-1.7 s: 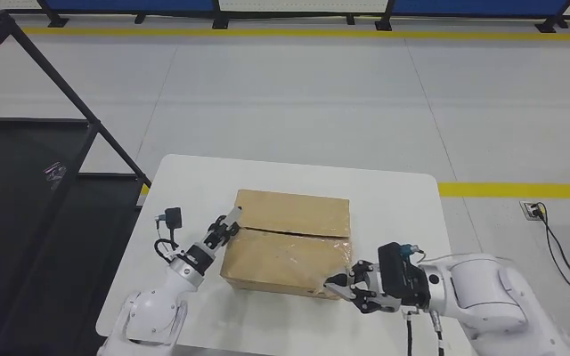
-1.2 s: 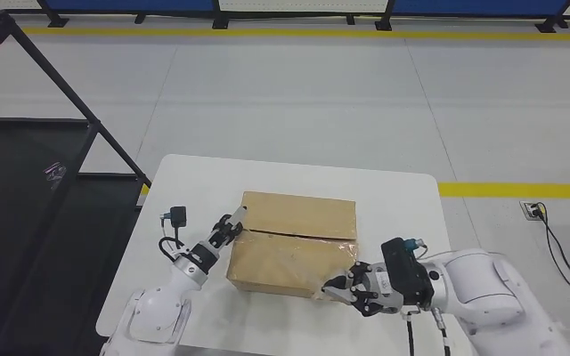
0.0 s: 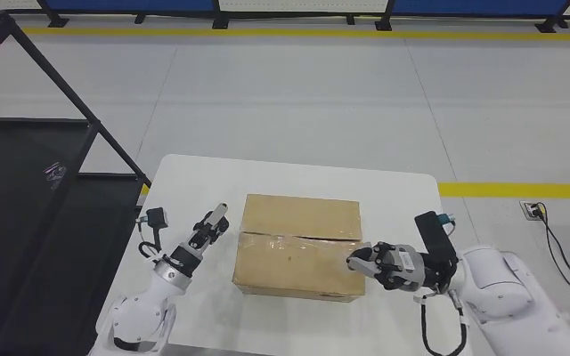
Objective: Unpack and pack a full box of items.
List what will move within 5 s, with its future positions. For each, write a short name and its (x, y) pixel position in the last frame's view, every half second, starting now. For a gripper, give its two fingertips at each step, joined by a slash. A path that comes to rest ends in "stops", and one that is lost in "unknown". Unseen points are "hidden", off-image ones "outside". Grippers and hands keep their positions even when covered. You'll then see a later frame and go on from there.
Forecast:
clear tape strip: (295, 246) (300, 245) (305, 244) (307, 239) (308, 238) (309, 238) (309, 238) (311, 238) (311, 238) (308, 237) (306, 237)
robot's left gripper: (220, 217)/(223, 205) (250, 226)/(261, 223) (262, 223)/(278, 218) (264, 224)/(282, 220) (263, 224)/(280, 219) (262, 224)/(279, 219) (262, 226)/(279, 221) (262, 229)/(280, 224) stops
robot's right gripper: (346, 261)/(346, 260) (360, 253)/(360, 253) (363, 257)/(363, 257) (364, 241)/(364, 241) (368, 240)/(368, 240) (371, 236)/(371, 236) (372, 238)/(374, 237) (378, 236)/(380, 235) (396, 223)/(396, 218) (354, 241)/(354, 241) (351, 229)/(351, 229)

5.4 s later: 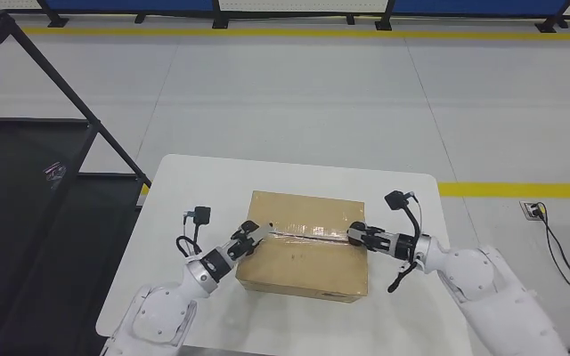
brown cardboard box: (305, 248) (305, 248) (305, 248) (305, 248) (299, 248) (293, 248) (291, 249) (293, 250) stops
clear tape strip: (305, 237) (305, 237) (305, 237) (305, 237) (299, 236) (293, 236) (292, 237) (293, 238) (295, 239) stops
robot's left gripper: (255, 227)/(270, 225) (231, 221)/(239, 216) (217, 231)/(222, 223) (214, 230)/(218, 220) (209, 229)/(210, 218) (208, 231)/(208, 221) (219, 236)/(224, 225) (222, 236)/(228, 225) (224, 234)/(231, 224) (225, 232)/(232, 222) (228, 231)/(236, 221)
robot's right gripper: (346, 230)/(346, 230) (337, 234)/(338, 234) (329, 225)/(329, 225) (324, 232)/(324, 232) (307, 232)/(307, 232) (285, 230)/(286, 230) (278, 243)/(279, 243) (292, 240)/(293, 240) (329, 237)/(329, 237) (354, 237)/(354, 237) (357, 240)/(357, 240)

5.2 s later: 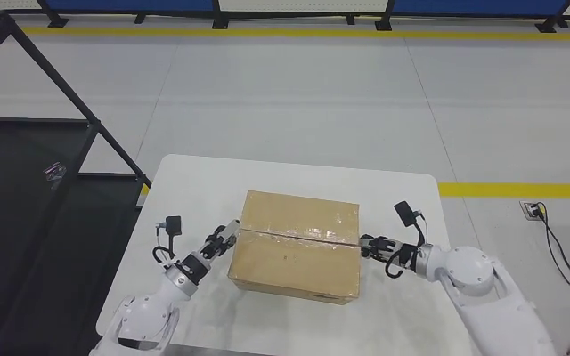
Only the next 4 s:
robot's left gripper: (229, 232)/(237, 222) (210, 223)/(205, 206) (232, 226)/(221, 208) (233, 231)/(227, 210) (220, 228)/(209, 210) (215, 223)/(203, 205) (224, 226)/(215, 205) (208, 223)/(194, 204) (208, 223)/(194, 204)
robot's right gripper: (355, 241)/(356, 241) (369, 218)/(369, 219) (368, 222)/(368, 222) (369, 223)/(369, 224) (380, 217)/(380, 217) (388, 214)/(388, 214) (387, 215)/(387, 215) (394, 209)/(392, 223) (398, 209)/(395, 228)

